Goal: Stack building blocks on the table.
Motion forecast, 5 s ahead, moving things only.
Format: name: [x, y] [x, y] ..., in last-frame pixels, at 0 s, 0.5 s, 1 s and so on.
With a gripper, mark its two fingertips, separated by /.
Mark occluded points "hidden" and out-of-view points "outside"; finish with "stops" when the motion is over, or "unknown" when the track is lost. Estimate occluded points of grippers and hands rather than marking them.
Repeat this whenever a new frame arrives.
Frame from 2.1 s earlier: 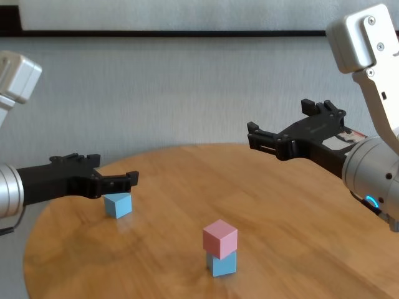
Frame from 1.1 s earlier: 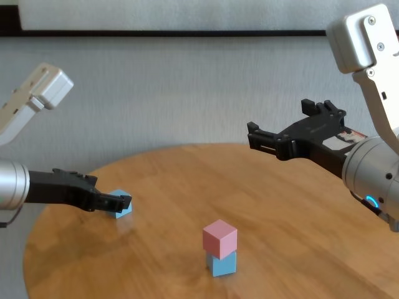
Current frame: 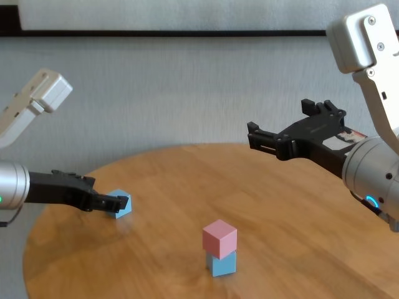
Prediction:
robot's left gripper: [92, 179]/[123, 196] [91, 179]/[122, 197] [91, 181]/[121, 198] [91, 182]/[121, 199] [93, 183]/[122, 200] [95, 184]/[124, 201] [95, 184]/[124, 201] [96, 184]/[125, 201] [99, 185]/[127, 201] [98, 185]/[126, 202] [95, 187]/[124, 203]

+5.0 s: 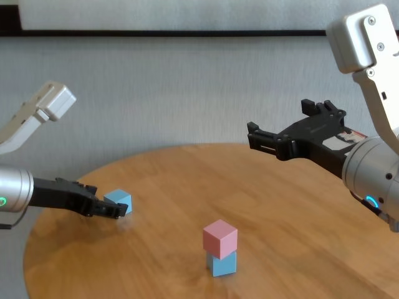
light blue cube: [118, 204] [118, 204] [118, 204] [118, 204] [118, 204] [117, 203] [115, 202] [115, 200] [120, 197] [126, 193] [133, 190]
robot's left gripper: [95, 187]/[124, 203] [95, 186]/[123, 202] [95, 184]/[124, 200] [96, 184]/[125, 199] [96, 184]/[125, 199] [99, 185]/[123, 197] [103, 188]/[118, 195] [104, 188]/[116, 195] [104, 189]/[116, 195] [110, 185]/[121, 192] [127, 177]/[137, 186]

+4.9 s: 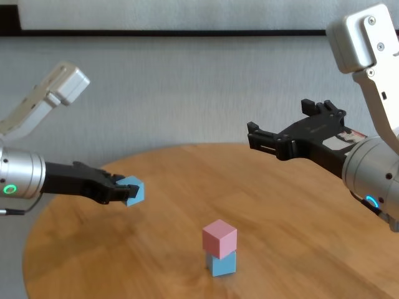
light blue cube: [130, 191] [144, 185] [159, 180] [173, 175] [204, 188] [216, 191] [221, 197] [221, 203] [224, 207] [224, 211] [222, 216]
robot's left gripper: [123, 179]/[134, 186] [141, 173]/[152, 183] [153, 171]/[164, 183] [170, 162]/[180, 176] [193, 166]/[204, 180] [208, 170]/[218, 184] [216, 176]/[227, 190] [216, 183]/[227, 197] [219, 187]/[229, 200] [218, 193]/[229, 205] [217, 196]/[228, 209]

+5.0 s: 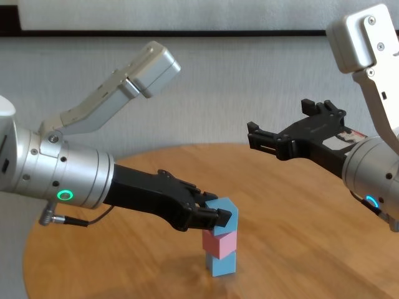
robot's left gripper: [217, 196]/[228, 209] [218, 196]/[229, 208] [217, 196]/[228, 208] [216, 195]/[227, 208] [216, 195]/[227, 207] [216, 195]/[228, 207] [214, 191]/[231, 210] [205, 168]/[232, 197] [176, 120]/[212, 150] [136, 94]/[179, 119] [120, 88]/[166, 110]
robot's right gripper: [246, 126]/[295, 105] [246, 126]/[295, 105] [246, 126]/[295, 105] [246, 126]/[295, 105] [246, 126]/[295, 105] [246, 126]/[295, 105] [246, 126]/[295, 105] [246, 126]/[295, 105] [244, 123]/[293, 104] [253, 107]/[305, 94] [280, 113]/[333, 102]

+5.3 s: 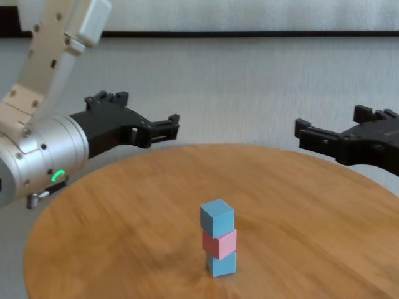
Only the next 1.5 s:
robot's left gripper: [125, 91]/[172, 112] [135, 104]/[181, 124] [140, 116]/[185, 137] [144, 117]/[188, 139]
robot's right gripper: [292, 121]/[346, 110] [304, 125]/[358, 114] stops

